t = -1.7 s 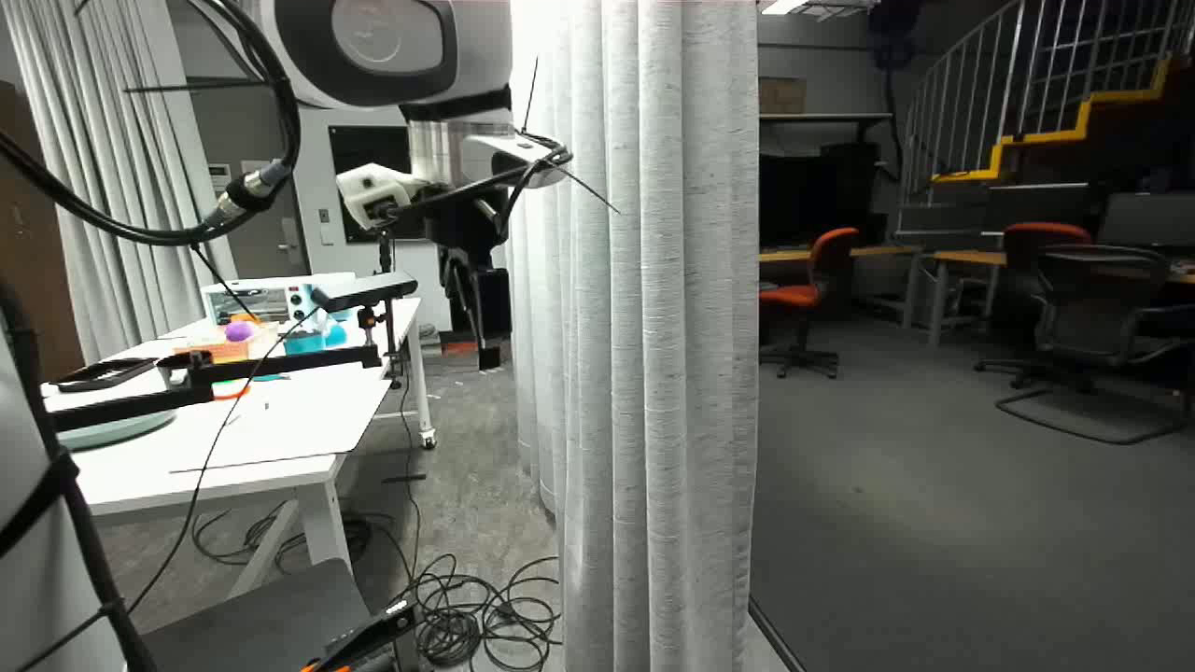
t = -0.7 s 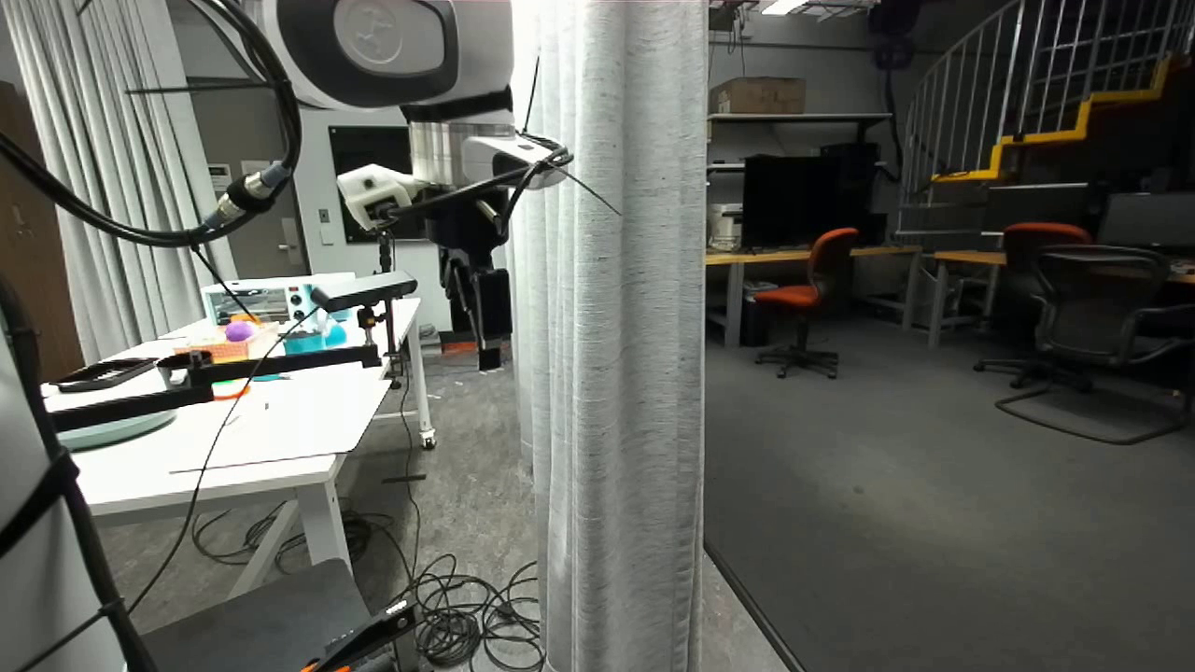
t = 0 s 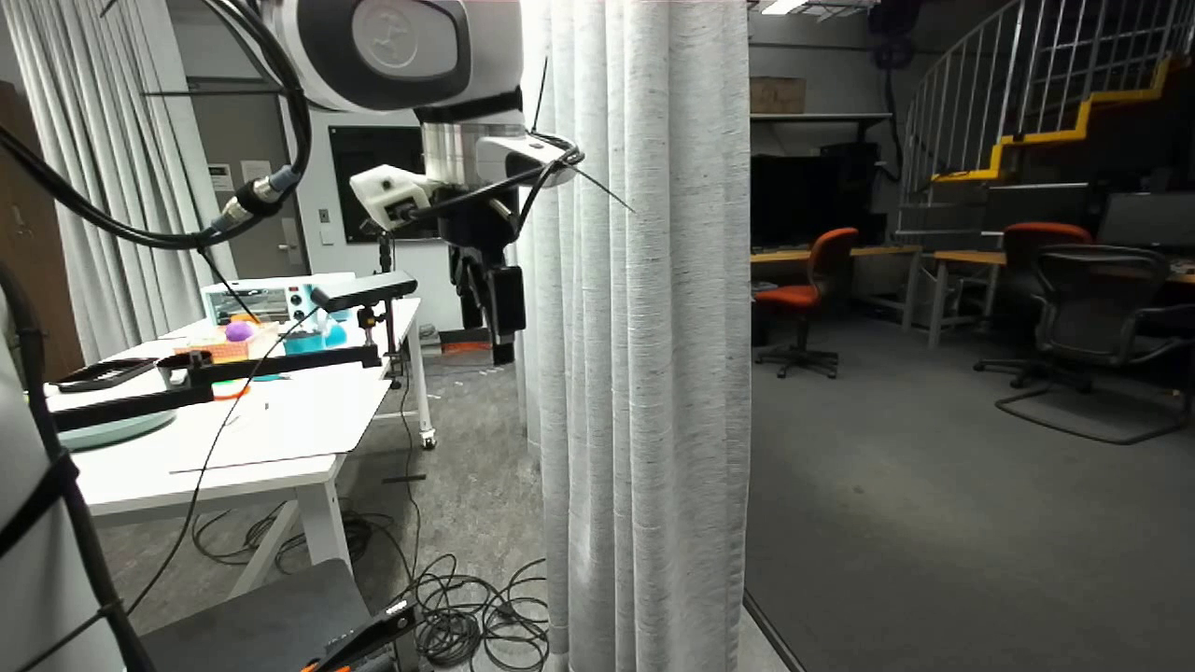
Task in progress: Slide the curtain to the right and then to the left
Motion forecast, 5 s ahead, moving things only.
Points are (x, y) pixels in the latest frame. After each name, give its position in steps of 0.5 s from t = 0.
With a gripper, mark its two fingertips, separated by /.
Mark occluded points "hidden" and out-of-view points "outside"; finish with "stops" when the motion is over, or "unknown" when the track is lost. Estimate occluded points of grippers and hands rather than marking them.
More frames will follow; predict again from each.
light grey curtain: (640, 327) (636, 326) (632, 325) (628, 324) (625, 323) (633, 325) (653, 328) (699, 332) (745, 335) (815, 334) (860, 329)
black two-finger gripper: (504, 360)/(474, 327) (545, 345)/(512, 313) (586, 330)/(550, 300) (624, 313)/(585, 286) (645, 291)/(602, 270) (646, 278)/(616, 269) (679, 283)/(669, 279) (821, 286)/(812, 281) (963, 289)/(954, 283) (1066, 284)/(1057, 278) outside

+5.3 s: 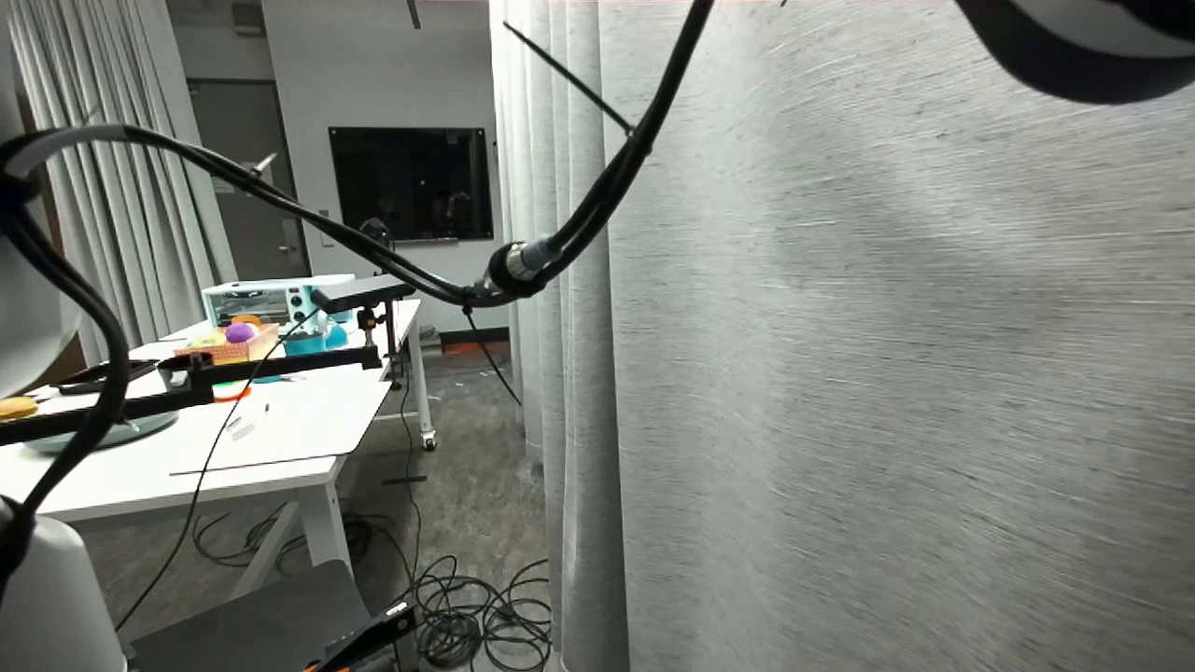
light grey curtain: (859, 329) (861, 328) (863, 327) (735, 314) (701, 309) (723, 317) (791, 318) (807, 321) (784, 319) (748, 317) (767, 318)
black two-finger gripper: outside outside (1193, 429)/(1193, 388) (790, 442)/(764, 401) (574, 377)/(548, 325) (538, 364)/(500, 327) (590, 390)/(535, 359) (632, 353)/(575, 337) (654, 304)/(604, 293) (696, 252)/(674, 254) (684, 253)/(667, 255)

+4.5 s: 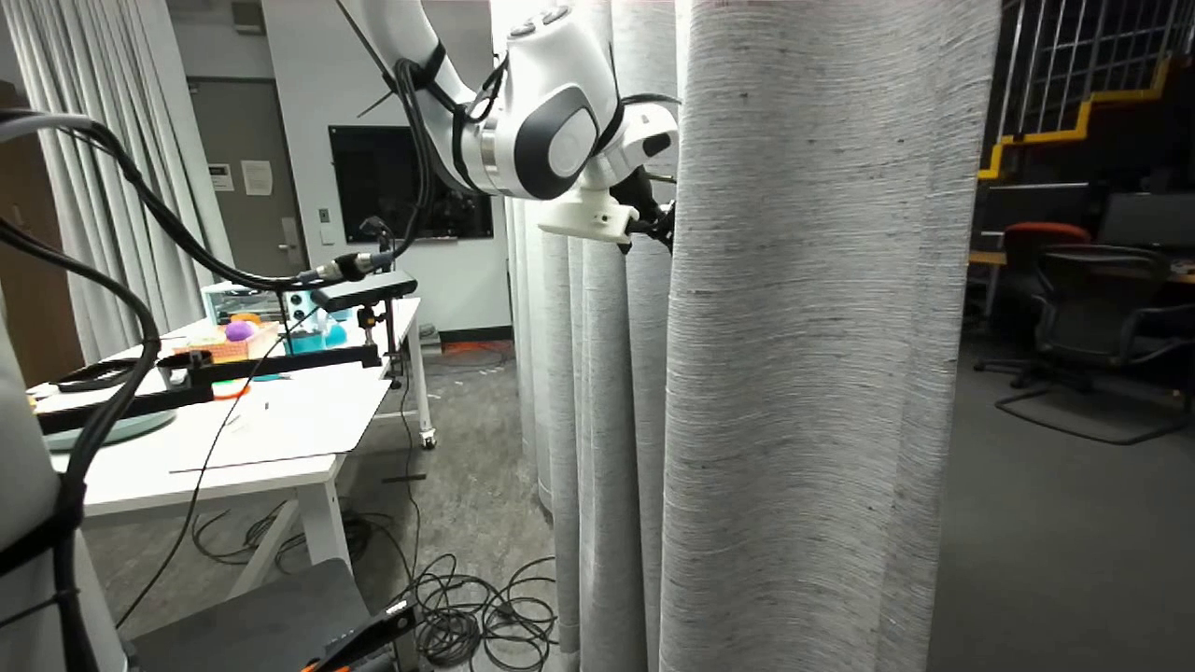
light grey curtain: (747, 317) (766, 318) (785, 319) (801, 319) (788, 318) (779, 318) (813, 322) (847, 325) (861, 328) (861, 329) (847, 327)
black two-finger gripper: (696, 252)/(674, 254) (685, 253)/(667, 255) (674, 253)/(660, 255) (672, 258)/(661, 259) (703, 270)/(691, 271) (769, 274)/(757, 276) (862, 258)/(850, 260) (955, 241)/(943, 243) (1068, 252)/(1053, 254) (1058, 282)/(1043, 284) (969, 286)/(954, 288)

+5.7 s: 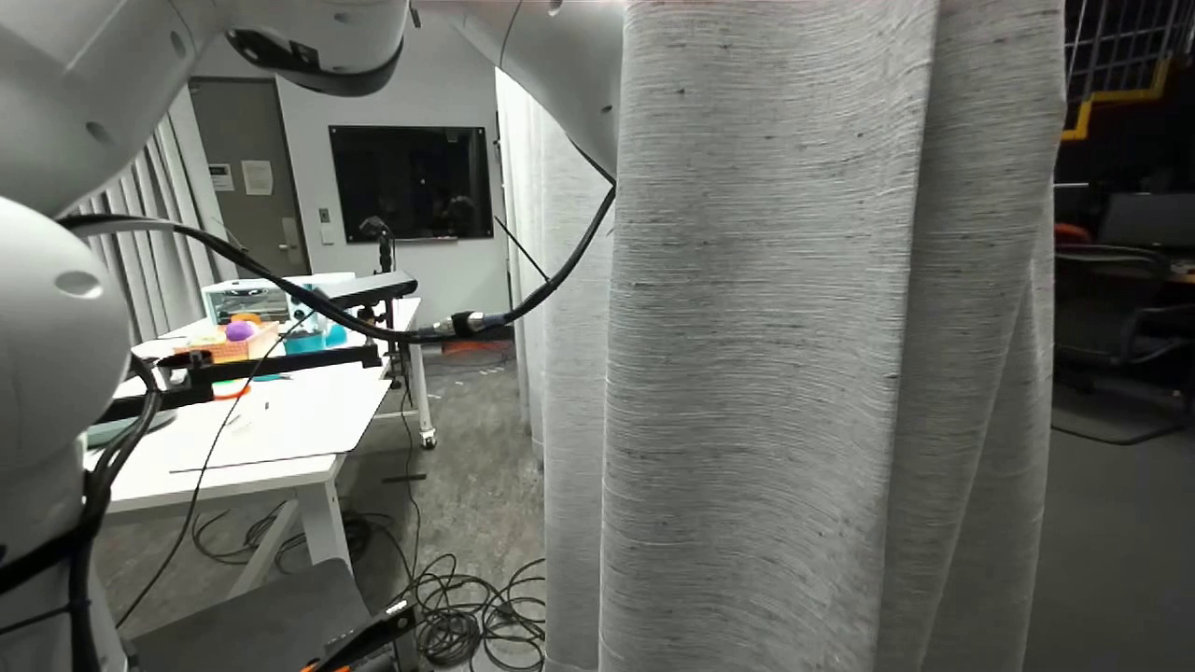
light grey curtain: (790, 325) (735, 322) (731, 320) (745, 320) (781, 321) (818, 323) (807, 321) (784, 319) (806, 321) (831, 323) (839, 324)
black two-finger gripper: (893, 267)/(868, 267) (830, 247)/(790, 247) (787, 261)/(740, 257) (752, 283)/(701, 272) (729, 298)/(680, 281) (707, 312)/(658, 289) (723, 311)/(680, 286) (749, 306)/(713, 279) (783, 310)/(745, 281) (818, 314)/(777, 285) (838, 324)/(796, 293)

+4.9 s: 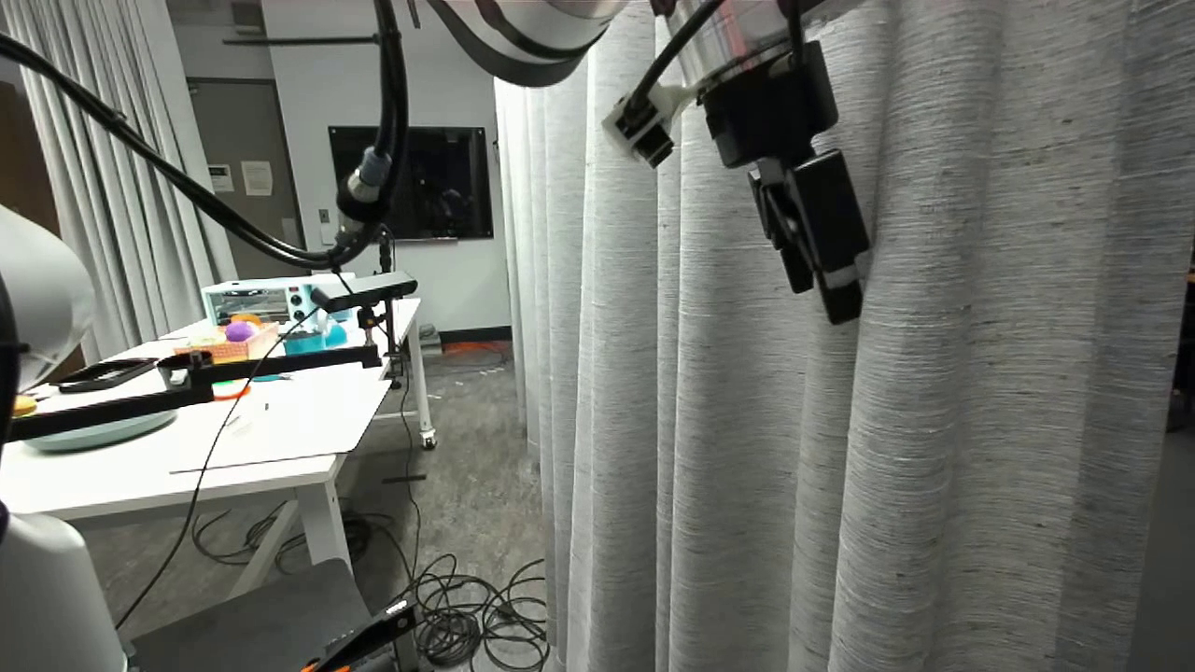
light grey curtain: (850, 325) (811, 322) (788, 321) (787, 320) (788, 321) (791, 323) (771, 324) (713, 323) (656, 322) (590, 331) (544, 337)
black two-finger gripper: (844, 317)/(801, 287) (822, 341)/(781, 310) (819, 335)/(775, 308) (845, 286)/(790, 270) (867, 241)/(817, 230) (885, 200)/(854, 188) (859, 177)/(840, 165) (767, 180)/(752, 170) (675, 183)/(664, 175) (593, 180)/(584, 174) (521, 170)/(513, 165)

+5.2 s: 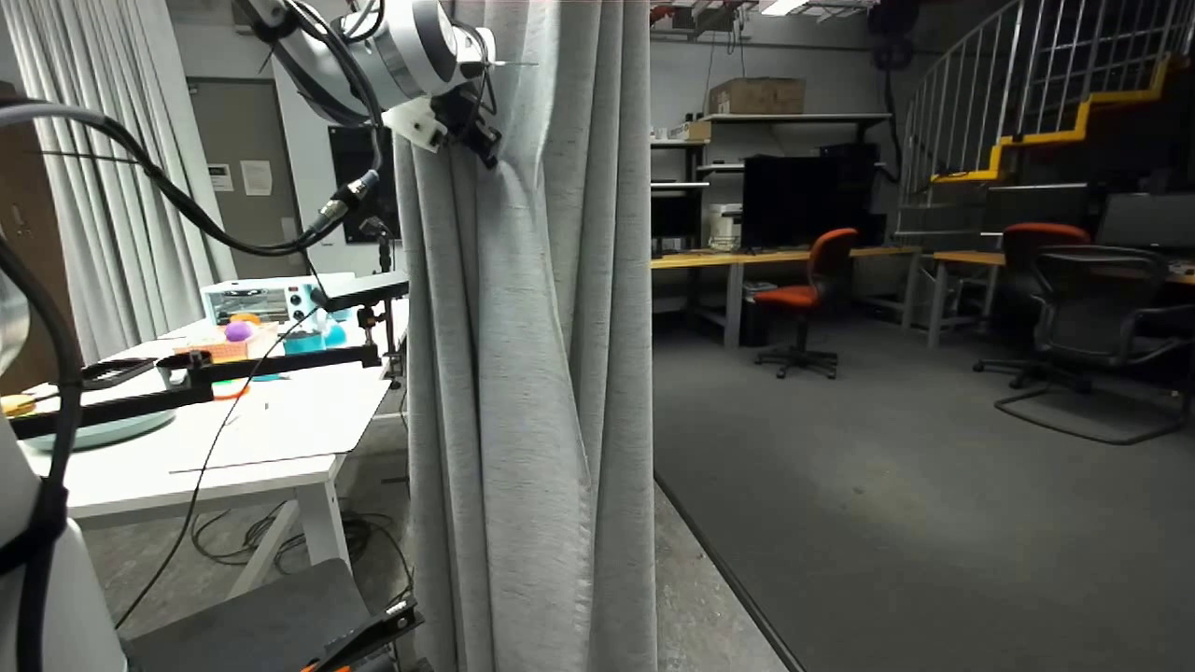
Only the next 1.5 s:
black two-finger gripper: (493, 166)/(485, 161) (476, 161)/(467, 156) (458, 155)/(449, 151) (444, 151)/(435, 147)

